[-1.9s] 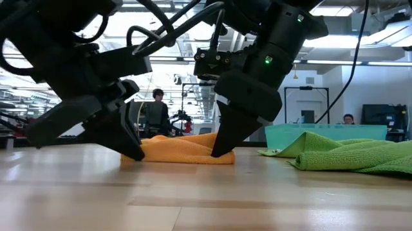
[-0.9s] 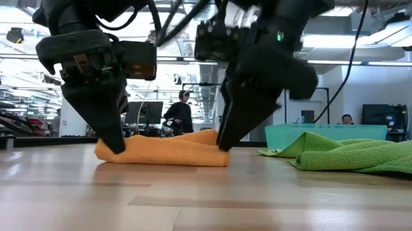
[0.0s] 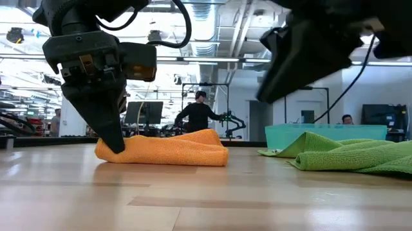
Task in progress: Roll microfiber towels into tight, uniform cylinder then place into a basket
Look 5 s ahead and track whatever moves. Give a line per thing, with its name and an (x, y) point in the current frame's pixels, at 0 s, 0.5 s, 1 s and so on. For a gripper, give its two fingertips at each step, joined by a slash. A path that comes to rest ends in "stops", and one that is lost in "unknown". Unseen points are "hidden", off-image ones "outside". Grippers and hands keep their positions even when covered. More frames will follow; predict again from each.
orange microfiber towel: (164, 150) (167, 149) (169, 149) (169, 149) (167, 149) (163, 149) (161, 148) (162, 148) (165, 148) (175, 146) (183, 147)
robot's left gripper: (122, 154)/(121, 154) (129, 152)/(129, 152) (131, 152)/(131, 152) (131, 152)/(131, 152) (128, 153)/(128, 153) (125, 154)/(124, 154) (122, 155)/(122, 155) (125, 155)/(124, 155) (124, 150)/(120, 151) (136, 98)/(123, 100) (151, 142)/(142, 149)
robot's right gripper: (265, 101)/(256, 99) (212, 138)/(208, 131) (206, 149)/(200, 136) (211, 153)/(205, 140) (204, 166)/(198, 152) (204, 169)/(200, 157) (204, 172)/(204, 165) (205, 169)/(205, 169) (210, 167)/(210, 167) (214, 142)/(215, 142) (213, 141)/(213, 141)

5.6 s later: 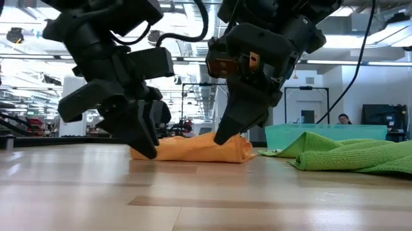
orange microfiber towel: (192, 148) (187, 146) (182, 151) (178, 150) (175, 147) (173, 148) (171, 152) (174, 153) (174, 151) stops
robot's left gripper: (156, 157)/(152, 161) (121, 152)/(120, 151) (128, 159)/(128, 158) (126, 162)/(126, 161) (128, 163)/(128, 162) (128, 163)/(129, 162) (129, 163)/(129, 162) (137, 165)/(138, 161) (140, 166)/(138, 158) (156, 134)/(154, 125) (161, 81)/(159, 71)
robot's right gripper: (219, 143)/(219, 143) (249, 140)/(249, 142) (234, 151)/(234, 152) (232, 149)/(234, 155) (237, 94)/(235, 101) (197, 107)/(195, 113) (203, 158)/(204, 160) (209, 163)/(210, 164) stops

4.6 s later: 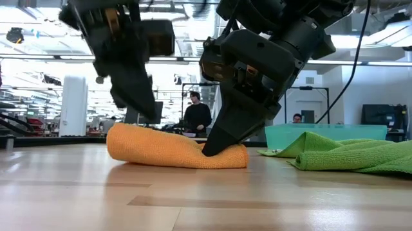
orange microfiber towel: (175, 150) (175, 150) (174, 152) (176, 150) (178, 149) (180, 148) (182, 152) (185, 152) (190, 150) (195, 149) (198, 150)
robot's left gripper: (156, 118)/(154, 109) (160, 93)/(156, 85) (158, 143)/(155, 142) (153, 153)/(153, 153) (161, 117)/(160, 113) (162, 129)/(158, 127) (160, 170)/(159, 172) (153, 176)/(155, 175) (162, 170)/(169, 167) (171, 167)/(179, 163) (176, 164)/(184, 161)
robot's right gripper: (211, 165)/(212, 167) (211, 165)/(212, 167) (211, 165)/(212, 167) (216, 168)/(217, 170) (215, 168)/(216, 169) (215, 168)/(216, 169) (214, 167)/(216, 169) (218, 157)/(220, 162) (261, 81)/(255, 84) (250, 122)/(239, 113) (236, 169)/(225, 149)

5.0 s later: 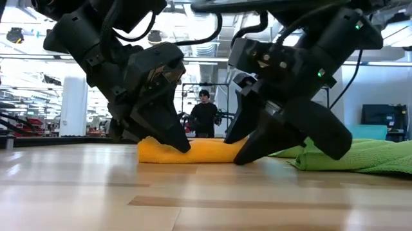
robot's left gripper: (176, 164)/(184, 161) (187, 154)/(190, 154) (178, 127)/(171, 131) (172, 143)/(168, 153) (177, 145)/(173, 154) (169, 172)/(166, 180) (166, 178)/(166, 178) (150, 170)/(150, 170) (133, 159)/(133, 157) (132, 163)/(132, 159) (128, 164)/(124, 151)
robot's right gripper: (236, 169)/(225, 149) (234, 176)/(230, 166) (232, 176)/(230, 169) (233, 176)/(230, 169) (233, 176)/(230, 169) (232, 175)/(230, 169) (233, 170)/(232, 170) (249, 174)/(248, 174) (253, 154)/(252, 158) (238, 158)/(239, 160) (235, 158)/(235, 160)

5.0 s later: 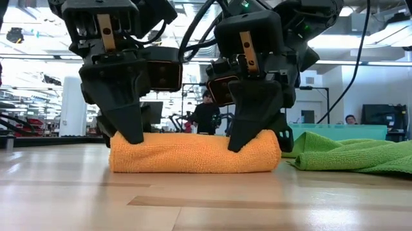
robot's left gripper: (128, 164)/(124, 151) (134, 98)/(125, 88) (157, 135)/(148, 132) (155, 140)/(148, 137) (167, 152)/(162, 152) (150, 172)/(149, 170) (140, 178)/(138, 175) (139, 178)/(137, 176) (140, 178)/(138, 176) (140, 178)/(138, 175) (139, 159)/(138, 156)
robot's right gripper: (235, 158)/(235, 160) (234, 159)/(235, 161) (233, 158)/(234, 160) (234, 158)/(235, 160) (233, 157)/(234, 159) (229, 154)/(234, 163) (235, 125)/(241, 144) (248, 66)/(246, 81) (219, 118)/(218, 123) (232, 174)/(232, 174) (233, 175)/(233, 175)

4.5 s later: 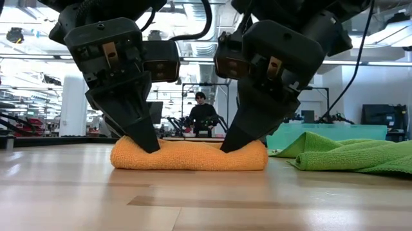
robot's left gripper: (140, 178)/(138, 175) (139, 159)/(138, 156) (139, 172)/(138, 172) (137, 177)/(136, 178) (138, 178)/(137, 177) (139, 177)/(139, 177) stops
robot's right gripper: (232, 174)/(232, 174) (233, 175)/(233, 175) (231, 175)/(231, 176) (228, 153)/(229, 155) (271, 77)/(267, 81) (250, 101)/(245, 99) (246, 142)/(233, 132) (247, 176)/(236, 164) (277, 144)/(268, 138) (248, 116)/(237, 113) (240, 174)/(234, 169)

